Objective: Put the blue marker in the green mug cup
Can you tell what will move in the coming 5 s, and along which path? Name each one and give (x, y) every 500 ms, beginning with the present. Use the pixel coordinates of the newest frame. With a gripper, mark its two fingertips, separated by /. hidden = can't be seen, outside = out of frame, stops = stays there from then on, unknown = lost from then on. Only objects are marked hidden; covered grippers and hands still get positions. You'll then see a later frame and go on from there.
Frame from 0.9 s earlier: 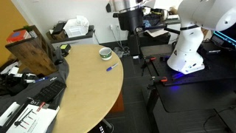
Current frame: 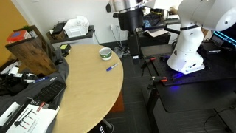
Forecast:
blue marker: (112, 67) (112, 67) (112, 67) (112, 67) (112, 67) (112, 67) (112, 67) (112, 67) (112, 67) (111, 66) (107, 62)
gripper: (135, 53)/(136, 63) (128, 51)/(129, 63) (121, 51)/(126, 61) (116, 53)/(123, 61) (116, 55)/(123, 62) (107, 58)/(114, 64) (105, 65)/(111, 70) (105, 65)/(110, 71) (107, 68)/(110, 71) (107, 69)/(108, 70) (102, 63)/(103, 65)

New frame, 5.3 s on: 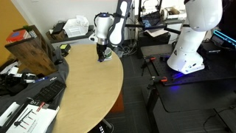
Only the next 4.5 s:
blue marker: (105, 59) (104, 56) (103, 54) (102, 52) (99, 49) (99, 50) (102, 52) (104, 54) stops
gripper: (100, 60)/(101, 62) (98, 53)/(99, 55) (98, 53)/(99, 55) (97, 52)/(98, 53) (95, 46)/(95, 48) (94, 49)/(94, 50) (96, 48)/(96, 50) (98, 45)/(100, 51) (104, 46)/(107, 52) (106, 47)/(108, 53)

